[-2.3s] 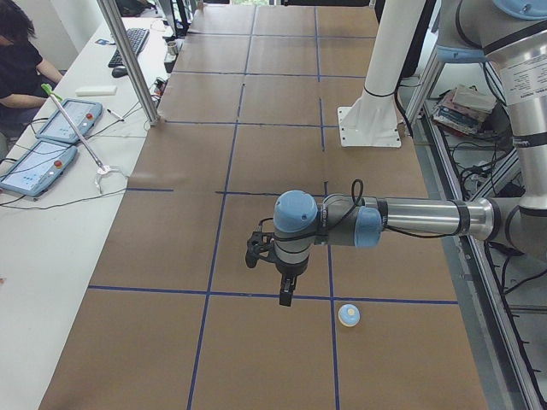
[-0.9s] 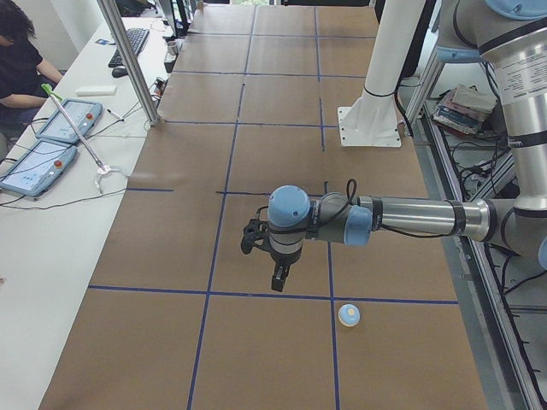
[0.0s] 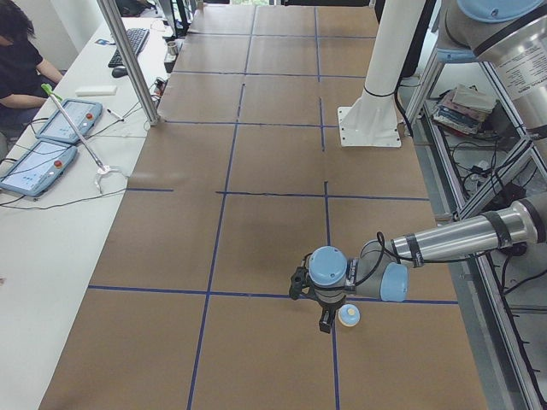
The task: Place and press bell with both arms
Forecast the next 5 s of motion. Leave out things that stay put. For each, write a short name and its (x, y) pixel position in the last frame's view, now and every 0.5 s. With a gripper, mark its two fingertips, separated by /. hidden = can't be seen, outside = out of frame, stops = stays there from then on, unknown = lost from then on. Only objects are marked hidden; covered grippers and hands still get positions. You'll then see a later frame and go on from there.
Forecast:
small blue bell: (349, 315) (349, 315) (349, 315) (349, 315) (349, 315) (344, 309) (334, 294) (321, 276) (296, 234) (270, 191) (256, 153)
robot's left gripper: (328, 325)/(336, 297) (338, 327)/(346, 299) (340, 318)/(346, 291) (346, 330)/(351, 303) (348, 328)/(353, 301) (348, 325)/(353, 300) (346, 318)/(350, 300) (321, 287)/(324, 269) (295, 243)/(297, 226) (272, 206)/(273, 191) (268, 147)/(266, 134)

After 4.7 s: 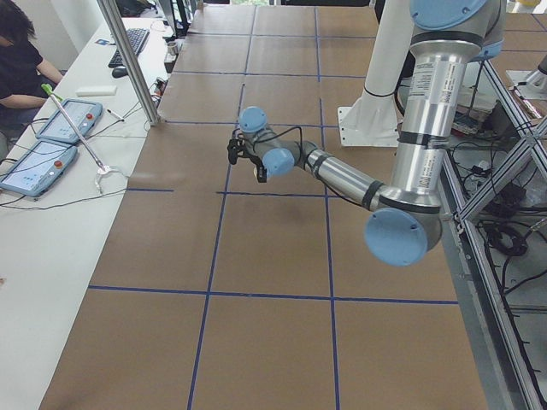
small blue bell: (259, 173) (254, 138) (248, 113) (241, 119) (234, 124) stops
robot's left gripper: (264, 180)/(265, 166) (267, 132)/(265, 121) (248, 119)/(245, 110) (234, 124)/(231, 115) (235, 125)/(231, 112) (235, 119)/(231, 107) (238, 130)/(239, 116) (249, 180)/(255, 162) (255, 244)/(264, 220) (284, 301)/(288, 269) (297, 306)/(297, 272)
robot's right gripper: (287, 10)/(285, 4) (287, 10)/(285, 4) (287, 11)/(285, 4) (287, 11)/(285, 4) (287, 11)/(285, 4) (285, 10)/(283, 4) (281, 14)/(278, 7) (270, 27)/(266, 20) (262, 47)/(258, 40) (258, 69)/(256, 61) (251, 90)/(251, 83)

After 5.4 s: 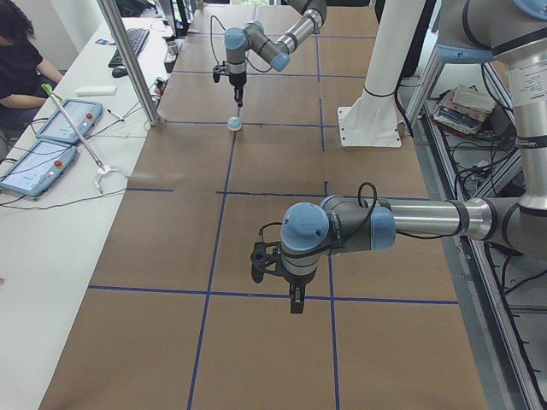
robot's left gripper: (295, 306)/(296, 272) (295, 305)/(296, 272) (295, 305)/(296, 272) (294, 304)/(296, 271) (294, 304)/(296, 271) (295, 305)/(296, 272) (294, 306)/(296, 273) (293, 315)/(295, 281) (294, 320)/(296, 286) (285, 312)/(288, 280) (280, 309)/(285, 277)
robot's right gripper: (240, 107)/(240, 107) (232, 117)/(232, 117) (232, 118)/(232, 118) (232, 120)/(232, 120) (234, 121)/(234, 121) (232, 119)/(232, 119) (225, 109)/(225, 108) (225, 89)/(227, 81) (237, 54)/(234, 44) (254, 24)/(250, 16) (277, 10)/(274, 3)

